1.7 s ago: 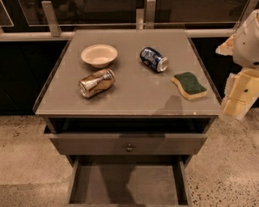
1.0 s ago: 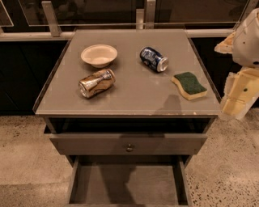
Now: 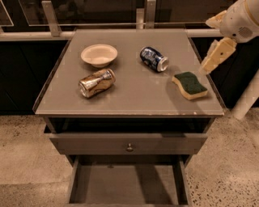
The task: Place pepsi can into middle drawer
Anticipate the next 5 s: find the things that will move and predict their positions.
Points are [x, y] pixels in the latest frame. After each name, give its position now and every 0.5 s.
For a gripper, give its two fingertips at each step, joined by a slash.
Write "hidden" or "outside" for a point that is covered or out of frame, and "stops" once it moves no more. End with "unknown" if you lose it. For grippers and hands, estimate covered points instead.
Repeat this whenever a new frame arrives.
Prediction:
blue pepsi can: [154, 59] [154, 59] [154, 59] [154, 59] [154, 59] [154, 59] [153, 59] [153, 55] [153, 52] [153, 50] [156, 51]
robot gripper with yellow fingers: [202, 72]/[206, 23] [198, 65]/[205, 20] [193, 59]/[204, 17] [177, 64]/[189, 31] [162, 67]/[175, 37] [153, 67]/[167, 40] [148, 68]/[163, 42] [149, 67]/[158, 48] [150, 65]/[156, 51] [151, 63]/[157, 50] [155, 64]/[160, 49]

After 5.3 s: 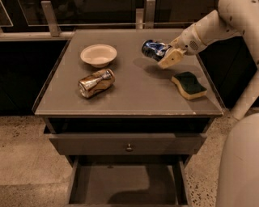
blue pepsi can: [158, 51] [168, 53] [173, 58] [176, 64] [174, 66] [178, 84] [181, 102] [179, 127] [177, 137] [174, 145] [167, 158]
robot gripper with yellow fingers: [160, 66]/[164, 48] [171, 70]/[177, 49] [176, 77]/[183, 53] [178, 83]/[187, 60] [176, 86]/[186, 62] [177, 106]/[189, 81] [177, 127]/[192, 101] [174, 149]/[189, 127] [172, 158]/[187, 138] [170, 165]/[183, 147] [163, 178]/[176, 161]

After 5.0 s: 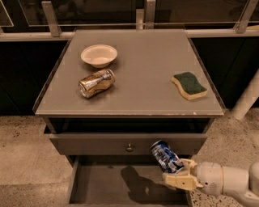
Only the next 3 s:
blue pepsi can: [167, 158] [161, 167] [155, 175] [151, 174] [150, 173] [149, 173] [148, 174]
robot gripper with yellow fingers: [163, 178]/[176, 161] [158, 185]/[169, 170] [152, 192]/[163, 180] [148, 188]/[159, 178] [147, 186]/[157, 176] [146, 186]/[157, 176] [145, 188]/[157, 176]

